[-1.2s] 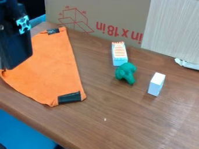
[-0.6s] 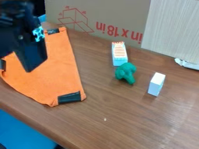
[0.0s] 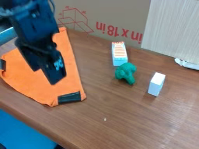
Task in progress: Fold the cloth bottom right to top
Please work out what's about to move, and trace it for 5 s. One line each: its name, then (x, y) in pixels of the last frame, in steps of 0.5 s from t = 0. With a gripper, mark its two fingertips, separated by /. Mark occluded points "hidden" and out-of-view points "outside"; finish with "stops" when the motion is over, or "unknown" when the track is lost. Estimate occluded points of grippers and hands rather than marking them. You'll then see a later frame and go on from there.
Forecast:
orange cloth: (45, 68) (45, 68) (45, 68) (45, 67) (43, 66) (42, 65) (45, 61) (49, 54) (53, 46) (53, 41) (52, 42)
black robot gripper: (59, 81)/(40, 68) (60, 97)/(47, 80) (63, 110)/(55, 93) (64, 104)/(58, 90) (61, 85)/(57, 77) (58, 67)/(56, 63) (59, 45)/(57, 43) (60, 29)/(58, 28) (59, 21)/(57, 19) (56, 18)/(54, 16) (52, 16)/(47, 13)

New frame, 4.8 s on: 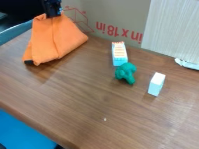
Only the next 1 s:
orange cloth: (53, 39) (52, 44) (52, 44)
black robot gripper: (54, 16)/(52, 15) (49, 15)/(41, 10) (48, 10)/(35, 5)

